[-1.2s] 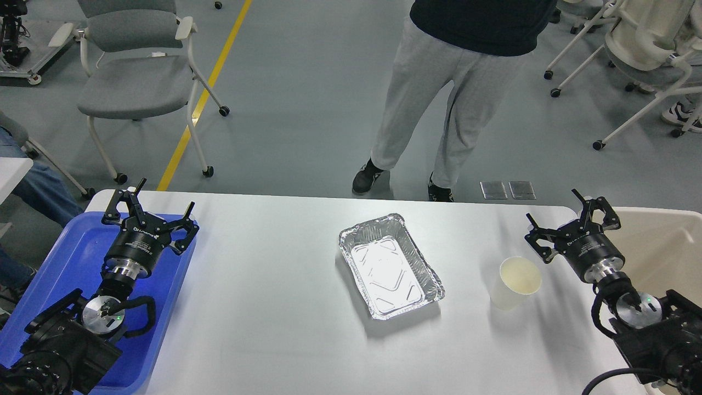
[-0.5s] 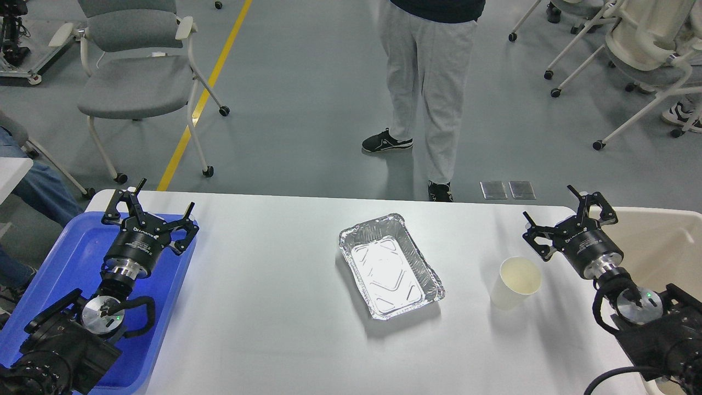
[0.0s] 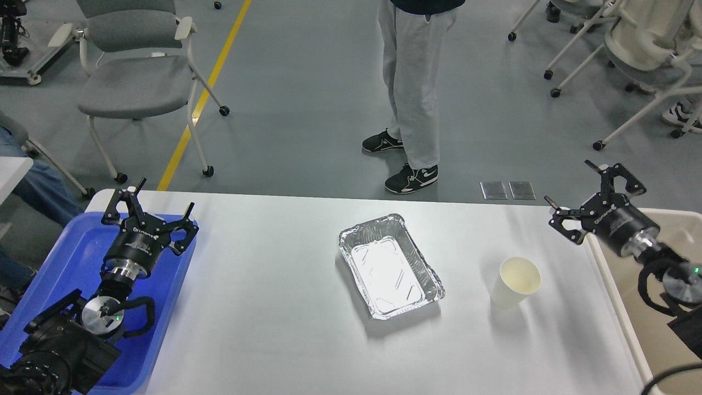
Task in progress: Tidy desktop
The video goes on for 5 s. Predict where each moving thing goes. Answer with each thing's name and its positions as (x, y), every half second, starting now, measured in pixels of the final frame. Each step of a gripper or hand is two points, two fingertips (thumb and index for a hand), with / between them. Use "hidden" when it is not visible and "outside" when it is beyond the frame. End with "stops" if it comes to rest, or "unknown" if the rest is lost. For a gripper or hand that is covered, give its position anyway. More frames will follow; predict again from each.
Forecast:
white paper cup: (516, 283) (516, 283) (516, 283) (516, 283) (516, 283) (514, 283) (516, 282) (551, 252) (610, 199) (657, 157) hidden
person's hand: outside (479, 15)/(474, 23) (486, 14)/(478, 23) (487, 11)/(475, 22) (483, 11)/(473, 25) (482, 6)/(471, 18) (481, 1)/(472, 8) outside outside outside outside
robot's right gripper: (586, 162)/(548, 194) (610, 107)/(580, 155) (604, 115)/(601, 162) (541, 222)/(573, 243) (519, 259)/(554, 273) (502, 274)/(530, 285) (516, 277)/(516, 277) (544, 270)/(544, 270) (602, 211)/(602, 211) (680, 148)/(680, 148) outside

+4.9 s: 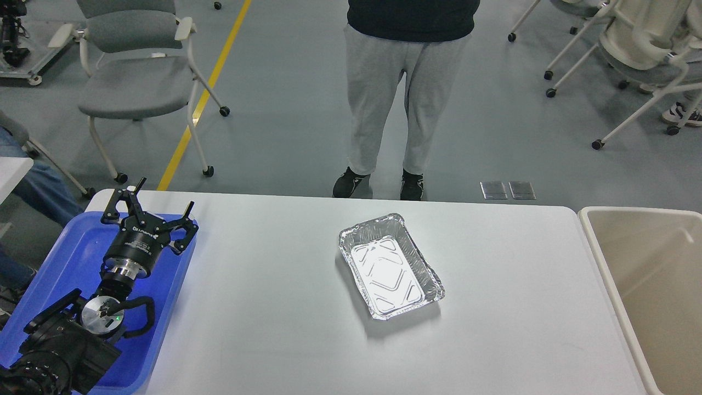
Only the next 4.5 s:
white paper cup: hidden hidden hidden hidden (694, 294) (655, 333) hidden hidden hidden hidden
robot's right gripper: outside outside outside outside outside outside outside outside/(689, 233) (668, 132)/(618, 163) (582, 136)/(537, 164)

